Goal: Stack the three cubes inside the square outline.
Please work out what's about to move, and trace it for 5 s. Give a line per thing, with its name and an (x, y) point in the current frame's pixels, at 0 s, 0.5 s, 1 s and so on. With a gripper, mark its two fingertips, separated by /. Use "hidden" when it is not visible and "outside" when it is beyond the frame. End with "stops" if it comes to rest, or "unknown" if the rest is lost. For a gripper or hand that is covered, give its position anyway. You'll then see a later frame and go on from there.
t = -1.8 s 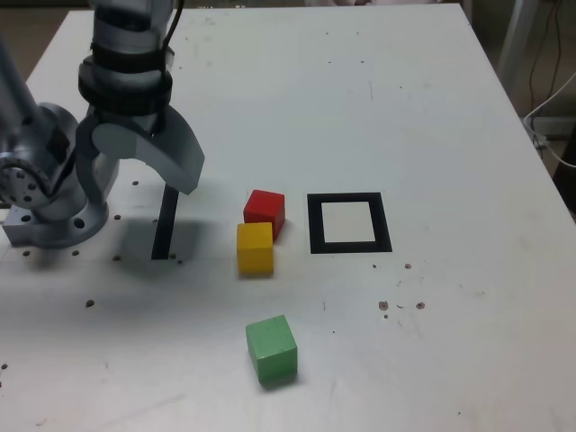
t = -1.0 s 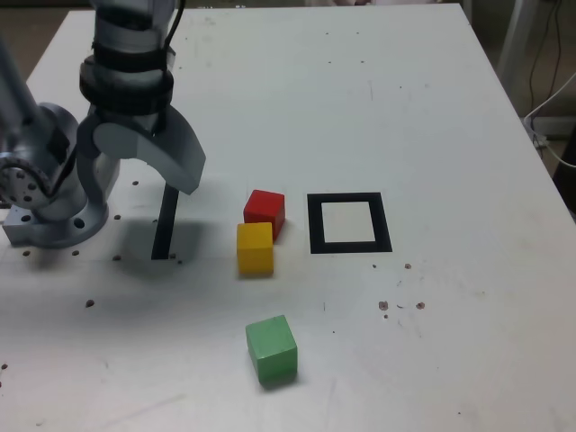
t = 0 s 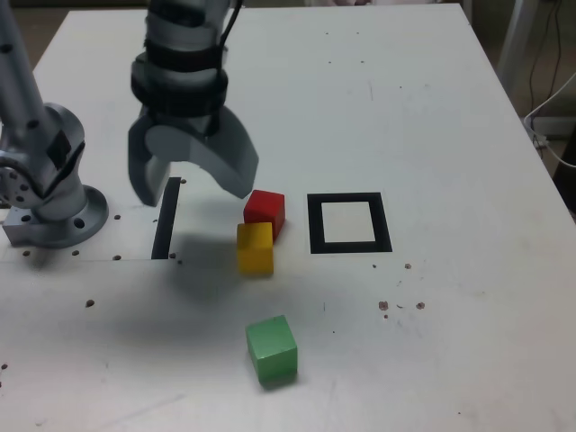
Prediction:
red cube: (265, 214) (265, 214) (265, 214) (264, 214) (257, 212) (253, 208) (295, 193) (320, 194) (339, 198) (346, 205) (349, 209)
gripper: (244, 215)/(160, 194) (285, 215)/(207, 189) (296, 229)/(225, 203) (277, 230)/(231, 213) (264, 222)/(241, 213) (267, 221)/(244, 213) (309, 199)/(285, 192) (346, 206)/(322, 200) (352, 206)/(328, 201) (353, 214)/(329, 208) (400, 224)/(328, 207)

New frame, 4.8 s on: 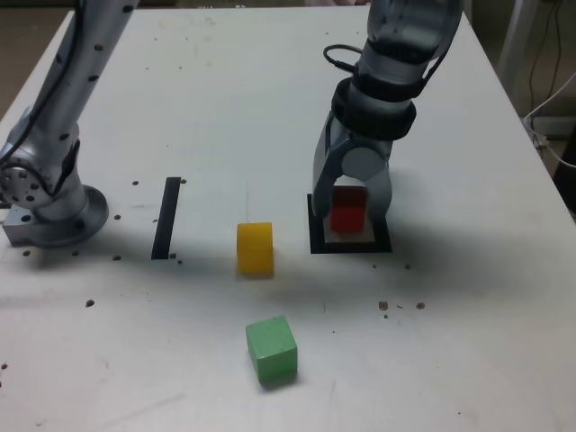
yellow cube: (255, 248) (255, 248) (255, 248) (255, 248) (255, 248) (255, 248) (254, 248) (251, 240) (268, 206) (312, 171) (338, 171)
gripper: (387, 223)/(329, 209) (391, 219)/(318, 201) (345, 173)/(265, 161) (292, 227)/(208, 210) (281, 254)/(203, 234) (278, 272)/(208, 251) (254, 269)/(226, 261) (253, 270)/(229, 263) (269, 220)/(244, 214) (324, 194)/(299, 188) (348, 194)/(322, 189)

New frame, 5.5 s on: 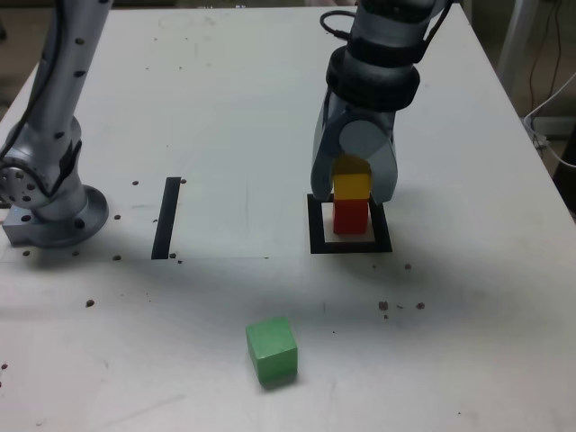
green cube: (272, 348) (272, 348) (272, 348) (272, 348) (272, 348) (272, 348) (272, 348) (272, 348) (271, 348) (266, 347) (256, 326)
gripper: (359, 198)/(334, 193) (358, 199)/(334, 194) (362, 204)/(334, 198) (405, 215)/(329, 197) (383, 172)/(302, 160) (356, 225)/(262, 211) (313, 281)/(216, 273) (305, 348)/(210, 336) (285, 379)/(217, 367) (259, 373)/(231, 367) (254, 367)/(227, 361)

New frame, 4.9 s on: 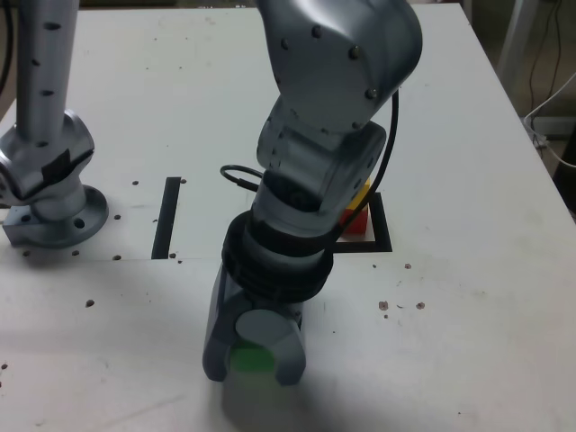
green cube: (254, 342) (266, 263) (285, 192) (327, 160) (348, 158) (352, 156) (354, 157) (357, 159) stops
gripper: (258, 371)/(230, 366) (249, 296)/(220, 290) (296, 212)/(269, 207) (342, 182)/(315, 178) (357, 182)/(332, 177) (360, 178)/(335, 174) (362, 179)/(337, 174) (411, 186)/(332, 171) (405, 190)/(326, 173) (352, 140)/(266, 130) (255, 167)/(169, 159)

